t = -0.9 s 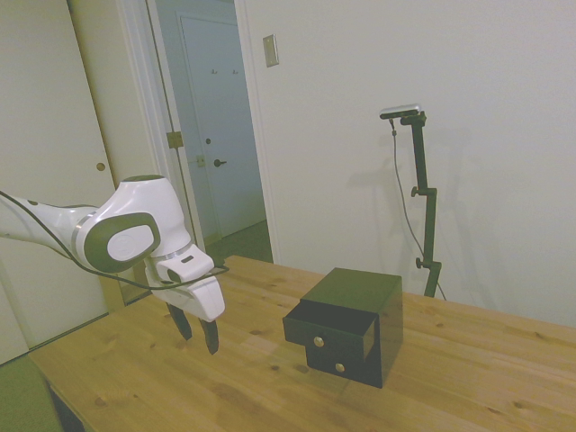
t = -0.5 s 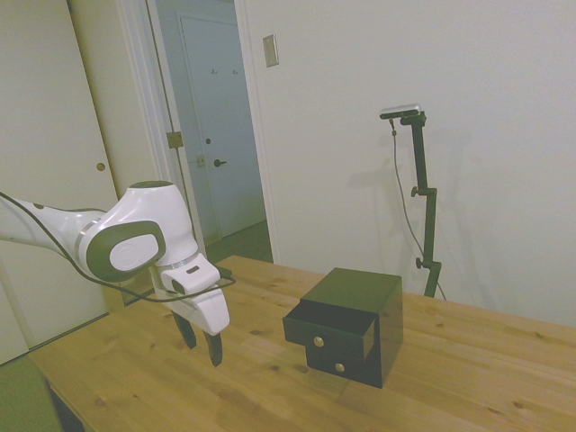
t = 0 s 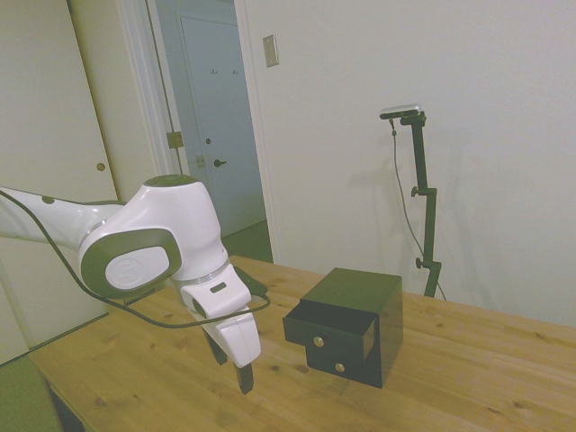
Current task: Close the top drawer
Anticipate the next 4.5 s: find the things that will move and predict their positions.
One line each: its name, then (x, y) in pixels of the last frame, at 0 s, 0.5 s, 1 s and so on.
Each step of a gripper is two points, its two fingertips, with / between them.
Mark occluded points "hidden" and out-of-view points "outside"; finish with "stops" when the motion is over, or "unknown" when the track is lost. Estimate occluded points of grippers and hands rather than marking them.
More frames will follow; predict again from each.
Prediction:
black drawer with metal knob: (335, 323) (335, 323) (335, 323) (335, 323) (337, 322) (340, 321) (342, 318) (348, 309) (350, 306) (351, 304)
robot gripper: (222, 365)/(247, 392) (252, 353)/(281, 380) (272, 356)/(293, 374) (291, 359)/(305, 368) (305, 356)/(314, 362) (317, 352)/(323, 356) (334, 345)/(339, 349) (347, 334)/(353, 337) (339, 334)/(345, 338) (326, 339)/(331, 343)

